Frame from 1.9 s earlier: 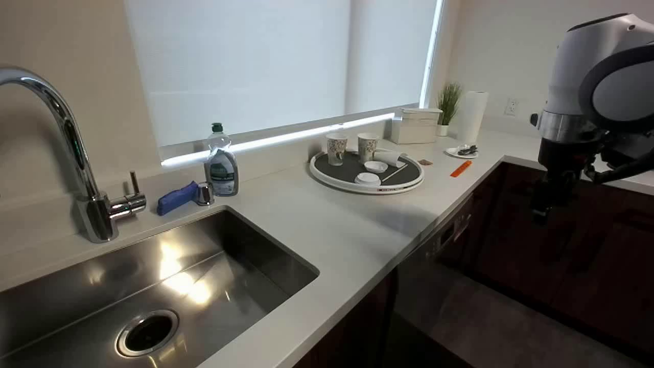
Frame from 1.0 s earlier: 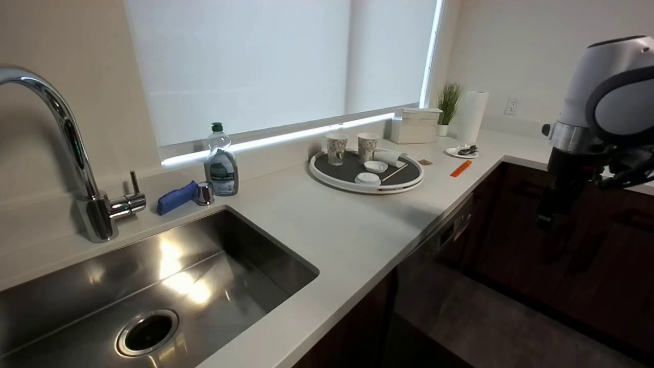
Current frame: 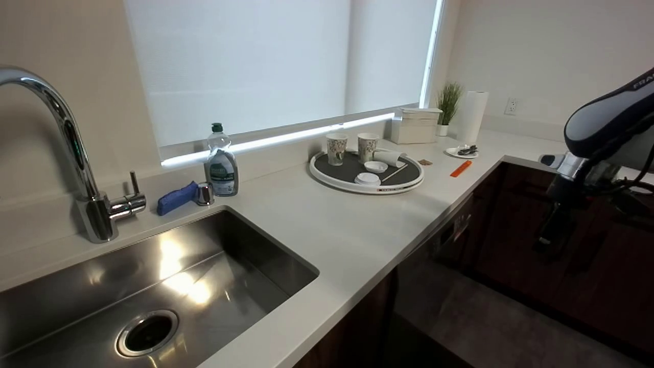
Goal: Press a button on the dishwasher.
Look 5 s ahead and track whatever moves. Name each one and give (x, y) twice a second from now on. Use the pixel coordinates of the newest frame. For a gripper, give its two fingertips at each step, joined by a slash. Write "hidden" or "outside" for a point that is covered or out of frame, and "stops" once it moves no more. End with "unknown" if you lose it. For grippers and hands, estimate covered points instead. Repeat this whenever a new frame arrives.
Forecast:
gripper: (537, 239)/(536, 251) (538, 230)/(532, 242) (539, 230)/(525, 240) (523, 226)/(508, 234) (520, 229)/(506, 238) (512, 224)/(499, 232) (488, 227)/(483, 230) (469, 225)/(469, 225) (460, 224)/(460, 225) stops

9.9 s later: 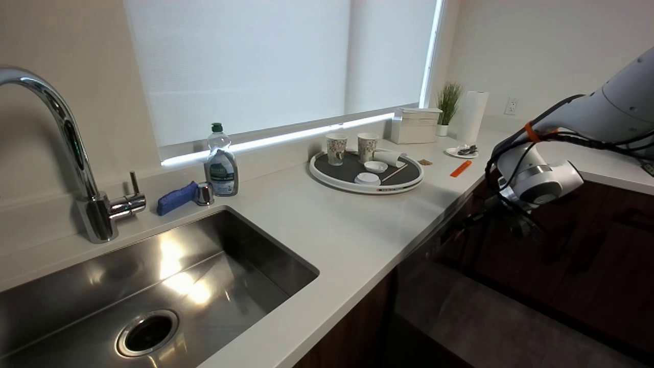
gripper: (457, 229)/(457, 229) (458, 227)/(458, 227) (458, 227)/(458, 227) (458, 227)/(458, 227) (458, 227)/(458, 227) (460, 229)/(460, 229) (468, 236)/(468, 236) (467, 238)/(467, 239) (460, 235)/(460, 235) stops

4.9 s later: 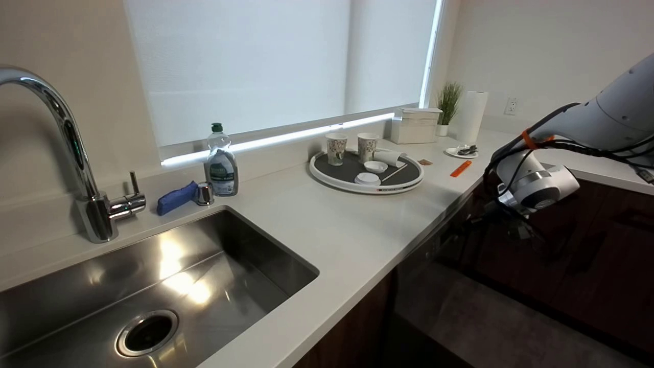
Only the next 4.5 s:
gripper: (457, 235)/(457, 235) (457, 234)/(457, 234) (457, 234)/(457, 234) (457, 234)/(457, 234) (457, 234)/(457, 234) (463, 234)/(463, 234) (480, 243)/(479, 243) (498, 244)/(490, 251) (508, 238)/(496, 248) (514, 231)/(502, 241)

